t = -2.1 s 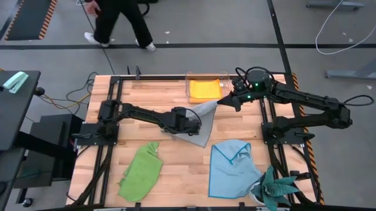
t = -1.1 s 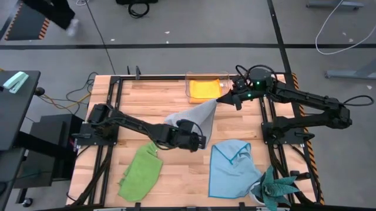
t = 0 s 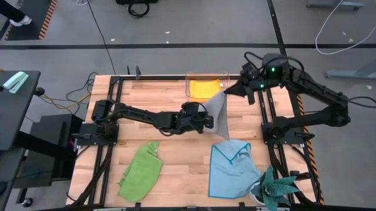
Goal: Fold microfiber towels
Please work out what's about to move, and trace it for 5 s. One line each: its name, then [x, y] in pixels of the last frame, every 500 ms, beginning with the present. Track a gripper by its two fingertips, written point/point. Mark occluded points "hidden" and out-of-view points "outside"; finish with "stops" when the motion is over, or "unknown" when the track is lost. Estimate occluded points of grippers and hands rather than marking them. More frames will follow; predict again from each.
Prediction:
gray microfiber towel: [213, 115] [210, 109] [209, 103] [211, 108] [213, 116] [210, 120] [206, 123] [204, 120] [202, 118] stops
robot's left gripper: [207, 113]/[208, 113] [212, 132]/[212, 132] [211, 119]/[211, 119] [208, 111]/[208, 111] [203, 98]/[204, 98] [203, 101]/[204, 101] [212, 118]/[212, 118] [213, 122]/[214, 122] [211, 128]/[213, 129] [211, 129]/[213, 130] [213, 134]/[215, 135]
robot's right gripper: [224, 91]/[224, 91] [216, 85]/[216, 85] [216, 80]/[216, 80] [221, 87]/[221, 87] [226, 104]/[226, 104] [221, 100]/[221, 100] [210, 103]/[210, 103] [207, 96]/[207, 96] [207, 92]/[207, 92] stops

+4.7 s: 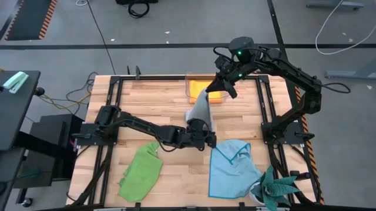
gray microfiber towel: [201, 116] [200, 115] [200, 115] [201, 112] [203, 108] [210, 108] [193, 109] [189, 109] [190, 114] [182, 125] [190, 118]
robot's left gripper: [212, 132]/[215, 133] [213, 134]/[215, 135] [213, 136]/[214, 136] [213, 138]/[213, 138] [206, 131]/[206, 131] [193, 118]/[193, 118] [177, 103]/[177, 104] [176, 103]/[176, 103] [178, 105]/[178, 105] [179, 107]/[179, 107] [178, 98]/[178, 98]
robot's right gripper: [206, 91]/[206, 91] [206, 90]/[206, 90] [206, 90]/[206, 90] [210, 81]/[210, 81] [219, 83]/[219, 83] [228, 80]/[228, 80] [233, 78]/[233, 78] [228, 85]/[228, 85] [237, 92]/[237, 90] [236, 103]/[235, 97] [221, 119]/[219, 111]

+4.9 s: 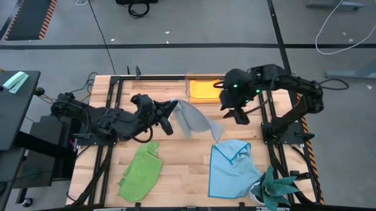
gray microfiber towel: [193, 120] [178, 108] [185, 94] [183, 94] [185, 94] [184, 92] [185, 89] [183, 90] [184, 91] [185, 91] [190, 96]
robot's left gripper: [178, 100]/[178, 101] [177, 84]/[177, 84] [180, 75]/[180, 75] [182, 73]/[182, 73] [182, 72]/[183, 72] [183, 71]/[183, 71] [182, 68]/[182, 68] [181, 67]/[181, 67] [181, 67]/[181, 67] [181, 68]/[182, 68] [176, 83]/[176, 83]
robot's right gripper: [224, 118]/[221, 111] [212, 106]/[213, 99] [200, 102]/[202, 95] [206, 91]/[209, 85] [203, 91]/[206, 85] [204, 90]/[207, 84] [202, 95]/[205, 89] [202, 93]/[205, 87] [203, 90]/[204, 87] [208, 88]/[208, 88] [228, 84]/[228, 84]

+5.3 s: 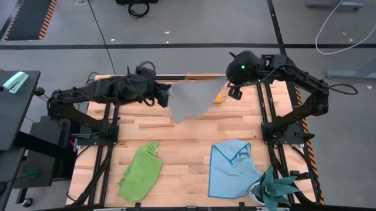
gray microfiber towel: [193, 98] [192, 95] [191, 92] [188, 94] [186, 105] [186, 119] [186, 124] [186, 124] [185, 123] stops
robot's left gripper: [171, 86]/[172, 86] [163, 84]/[164, 84] [158, 84]/[158, 84] [156, 76]/[157, 76] [156, 100]/[156, 101] [159, 126]/[159, 127] [159, 141]/[159, 141] [158, 128]/[158, 128] [156, 119]/[156, 119] [155, 118]/[156, 118] [154, 114]/[157, 115]
robot's right gripper: [228, 79]/[228, 79] [226, 75]/[226, 75] [224, 71]/[224, 71] [225, 72]/[225, 72] [223, 100]/[223, 100] [225, 125]/[225, 125] [222, 132]/[222, 132] [216, 115]/[216, 115] [213, 112]/[213, 112] [214, 107]/[214, 106] [212, 108]/[214, 104]

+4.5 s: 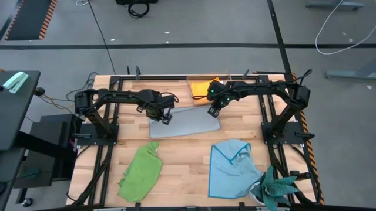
robot's left gripper: [155, 118]/[156, 118] [154, 114]/[157, 115] [148, 118]/[152, 120] [147, 118]/[150, 120] [145, 121]/[148, 121] [142, 123]/[145, 123] [145, 126]/[151, 124] [147, 127]/[153, 124] [150, 125]/[156, 123] [152, 125]/[157, 123] [154, 124]/[154, 124]
robot's right gripper: [214, 107]/[214, 106] [212, 108]/[214, 104] [222, 109]/[226, 105] [233, 115]/[237, 113] [226, 121]/[229, 120] [223, 122]/[226, 121] [222, 121]/[224, 120] [221, 119]/[223, 119] [220, 120]/[222, 120] [220, 122]/[222, 121] [220, 124]/[222, 123]

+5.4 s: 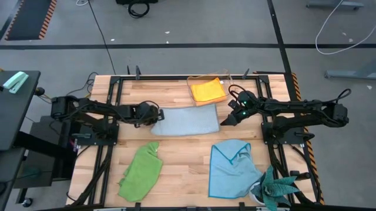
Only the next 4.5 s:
gray microfiber towel: [186, 120] [187, 120] [187, 121] [186, 123] [186, 125] [190, 126] [195, 126] [198, 125] [201, 125] [203, 125]
robot's left gripper: [157, 120]/[158, 120] [160, 120]/[161, 120] [159, 118]/[159, 118] [159, 120]/[160, 120] [164, 119]/[164, 119] [176, 122]/[177, 122] [193, 121]/[194, 121] [203, 123]/[203, 123] [204, 119]/[204, 119] [204, 118]/[204, 118]
robot's right gripper: [220, 124]/[222, 123] [222, 126]/[223, 125] [217, 124]/[217, 123] [209, 129]/[209, 129] [204, 135]/[204, 135] [206, 133]/[206, 133] [206, 133]/[206, 133] [208, 133]/[208, 133] [212, 133]/[212, 133] [217, 133]/[217, 133]

